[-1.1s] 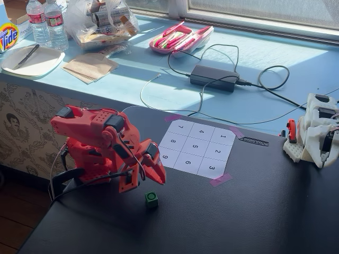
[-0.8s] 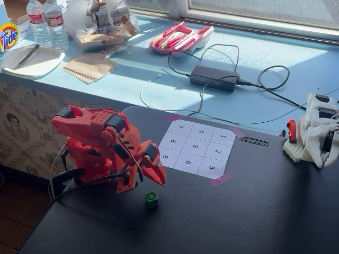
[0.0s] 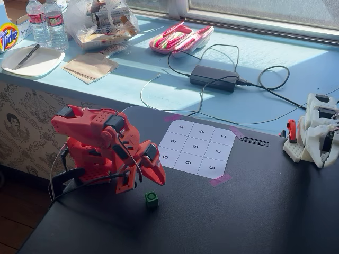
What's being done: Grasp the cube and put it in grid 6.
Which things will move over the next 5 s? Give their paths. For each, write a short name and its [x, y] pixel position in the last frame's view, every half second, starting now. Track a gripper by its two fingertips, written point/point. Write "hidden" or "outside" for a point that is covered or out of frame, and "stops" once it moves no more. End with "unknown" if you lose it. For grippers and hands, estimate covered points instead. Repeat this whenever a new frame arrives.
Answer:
green cube: [151, 199] [151, 199] [151, 199] [151, 199] [151, 199] [158, 190] [173, 168] [182, 155] [187, 156] [186, 160] [185, 158]
red robot gripper: [163, 185]/[165, 184] [162, 183]/[164, 182] [162, 179]/[164, 178] [151, 178]/[155, 177] [146, 193]/[156, 189] [155, 192]/[168, 184] [170, 172]/[179, 164] [179, 160]/[186, 151] [183, 161]/[190, 152] [183, 164]/[190, 154] [183, 158]/[190, 147]

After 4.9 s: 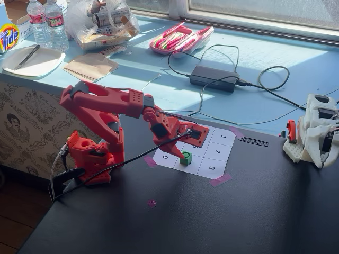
red robot gripper: [184, 158]/[191, 147] [181, 156]/[188, 147] [159, 172]/[163, 169] [152, 182]/[155, 181] [151, 186]/[154, 185] stops

